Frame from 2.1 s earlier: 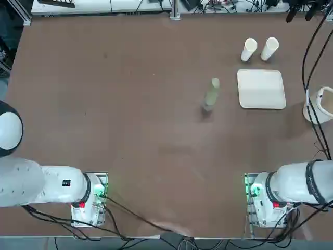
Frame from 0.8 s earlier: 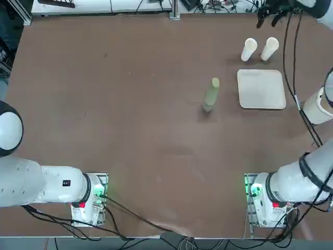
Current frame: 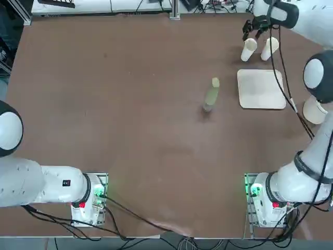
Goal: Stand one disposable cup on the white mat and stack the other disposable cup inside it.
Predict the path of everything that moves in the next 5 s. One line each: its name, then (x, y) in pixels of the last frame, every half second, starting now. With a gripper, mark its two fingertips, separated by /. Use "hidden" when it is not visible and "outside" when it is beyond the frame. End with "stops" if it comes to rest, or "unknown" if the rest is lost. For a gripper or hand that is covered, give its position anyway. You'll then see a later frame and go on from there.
white disposable cup: (249, 49) (249, 49) (249, 50) (251, 50) (261, 49) (267, 64) (271, 79) stops
right gripper: (244, 40)/(257, 38) (240, 43)/(251, 42) (240, 48)/(248, 48) (245, 49)/(249, 47) (255, 47)/(259, 44) (260, 63)/(264, 60) (263, 80)/(266, 77) (263, 80)/(267, 77) (262, 76)/(273, 74) (268, 59)/(285, 57) (270, 43)/(286, 40)

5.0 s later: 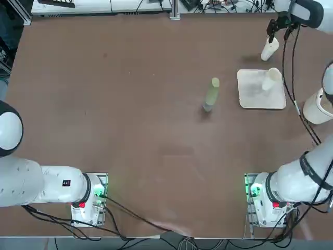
white disposable cup: (270, 48) (270, 48) (270, 49) (269, 49) (270, 50) (276, 53) (281, 56) (283, 60) (281, 65) (276, 73) (273, 77)
right gripper: (270, 43)/(286, 40) (262, 42)/(276, 40) (262, 44)/(273, 42) (263, 46)/(270, 44) (265, 49)/(269, 46) (270, 51)/(275, 49) (275, 54)/(280, 51) (277, 58)/(282, 55) (275, 62)/(281, 59) (273, 65)/(281, 63) (275, 53)/(290, 51)

